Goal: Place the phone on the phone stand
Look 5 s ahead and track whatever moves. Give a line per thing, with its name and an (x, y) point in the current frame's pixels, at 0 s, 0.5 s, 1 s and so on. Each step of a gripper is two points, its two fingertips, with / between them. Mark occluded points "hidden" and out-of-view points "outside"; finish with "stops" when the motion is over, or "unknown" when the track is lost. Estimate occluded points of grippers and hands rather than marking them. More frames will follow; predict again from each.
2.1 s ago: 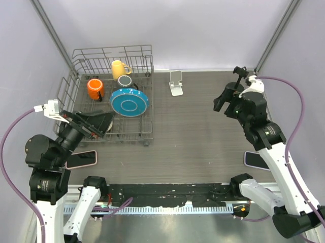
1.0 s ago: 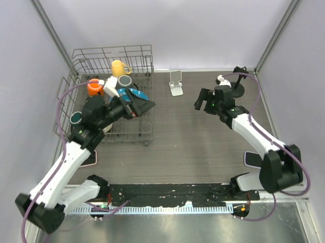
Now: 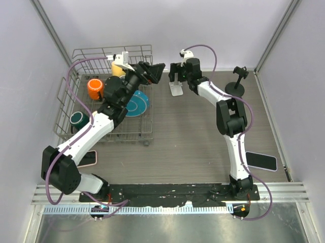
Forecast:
white phone stand: (176, 84) (176, 84) (176, 84) (177, 83) (184, 78) stops
robot's left gripper: (148, 63)/(163, 63) (152, 67)/(166, 67) (153, 69)/(167, 70) (153, 71)/(167, 72) (153, 73)/(167, 74) (154, 73)/(168, 74) (154, 74)/(168, 75) (154, 74)/(168, 75) (134, 81)/(150, 76) (95, 122)/(113, 112) (94, 146)/(109, 132)
robot's right gripper: (169, 76)/(183, 73) (168, 80)/(182, 77) (170, 78)/(183, 76) (171, 78)/(182, 76) (180, 70)/(192, 69) (182, 72)/(193, 71) (181, 72)/(192, 72) (181, 74)/(194, 73) (183, 69)/(197, 68) (186, 70)/(201, 70) (186, 72)/(201, 72)

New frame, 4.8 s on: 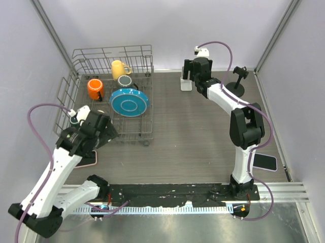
robot's left gripper: (94, 144)/(113, 133) (85, 149)/(97, 131) (75, 161)/(81, 141) (72, 167)/(71, 148) (78, 168)/(73, 151) (75, 166)/(70, 150) (75, 168)/(71, 152) (75, 171)/(72, 155) (75, 171)/(73, 157) (75, 170)/(73, 158) (75, 173)/(72, 159)

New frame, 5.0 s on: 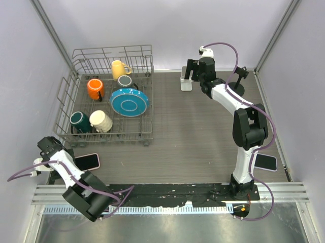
phone with pink case: (84, 163) (90, 159) (96, 155) (104, 151) (115, 146) (118, 126) (112, 102) (109, 90) (109, 88) (112, 93) (112, 92)
robot's left gripper: (75, 173)/(72, 160) (74, 171)/(73, 157) (80, 163)/(83, 149) (92, 151)/(97, 138) (105, 144)/(112, 134) (108, 122)/(115, 115) (101, 97)/(108, 88) (96, 87)/(102, 77) (96, 85)/(101, 74) (103, 92)/(105, 80) (103, 92)/(104, 79)
robot's right gripper: (187, 72)/(201, 73) (187, 72)/(202, 73) (188, 72)/(203, 73) (189, 73)/(203, 73) (188, 74)/(202, 74) (184, 71)/(198, 71) (151, 74)/(161, 68) (124, 93)/(130, 83) (117, 97)/(122, 88) (116, 93)/(119, 89) (115, 94)/(117, 91)

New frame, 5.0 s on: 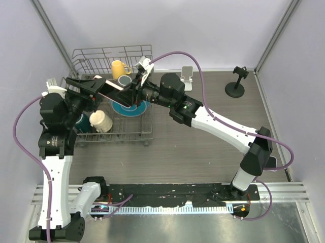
phone with pink case: (112, 92) (117, 96) (135, 103) (150, 116) (155, 127) (155, 128) (152, 130) (138, 118) (122, 106) (121, 104) (121, 102)
robot's left gripper: (103, 92)/(104, 79) (106, 99)/(110, 84) (95, 115)/(110, 109) (120, 108)/(132, 114) (142, 119)/(151, 129) (149, 127)/(153, 132) (150, 131)/(151, 133) (134, 120)/(136, 121) (120, 110)/(123, 111) (122, 107)/(125, 108) (122, 105)/(124, 106)
robot's right gripper: (115, 94)/(117, 91) (120, 96)/(121, 94) (138, 103)/(139, 101) (152, 117)/(152, 115) (155, 126)/(154, 124) (156, 127)/(155, 125) (156, 130)/(154, 124) (146, 114)/(148, 96) (129, 84)/(138, 83) (130, 82)/(138, 86) (122, 87)/(131, 90)

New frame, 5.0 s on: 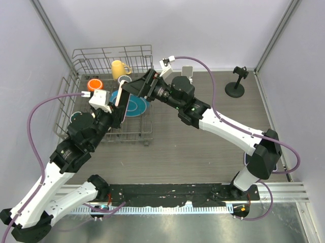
phone with pink case: (121, 102) (120, 101) (120, 101) (119, 101) (125, 101) (130, 101) (167, 72) (177, 70) hidden hidden hidden
robot's left gripper: (122, 105)/(124, 106) (120, 105)/(123, 105) (118, 105)/(120, 105) (118, 105)/(121, 105) (119, 106)/(122, 106) (113, 102)/(133, 104) (106, 102)/(127, 101) (118, 96)/(139, 97) (118, 92)/(139, 94) (115, 96)/(136, 99) (114, 96)/(136, 98)
robot's right gripper: (122, 87)/(131, 90) (119, 87)/(130, 89) (116, 89)/(127, 90) (114, 89)/(125, 91) (114, 91)/(124, 93) (122, 92)/(133, 93) (162, 62)/(177, 61) (172, 61)/(186, 60) (177, 56)/(190, 55) (181, 55)/(195, 55) (182, 56)/(196, 56)

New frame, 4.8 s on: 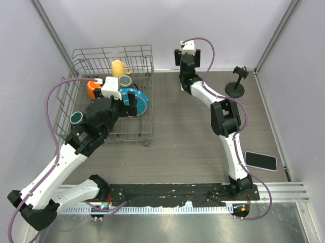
robot's left gripper: (115, 96)/(136, 99) (115, 96)/(136, 98) (115, 96)/(136, 98) (115, 96)/(136, 98) (115, 96)/(136, 98) (116, 96)/(136, 98) (116, 96)/(136, 98) (116, 96)/(136, 98) (115, 96)/(136, 97) (119, 97)/(139, 99) (123, 98)/(142, 100)
robot's right gripper: (182, 55)/(196, 55) (181, 60)/(195, 59) (181, 62)/(194, 62) (183, 62)/(196, 62) (182, 63)/(195, 62) (181, 63)/(195, 62) (180, 65)/(196, 64) (182, 60)/(198, 59) (192, 49)/(209, 50) (252, 51)/(264, 63) (250, 73)/(253, 88)

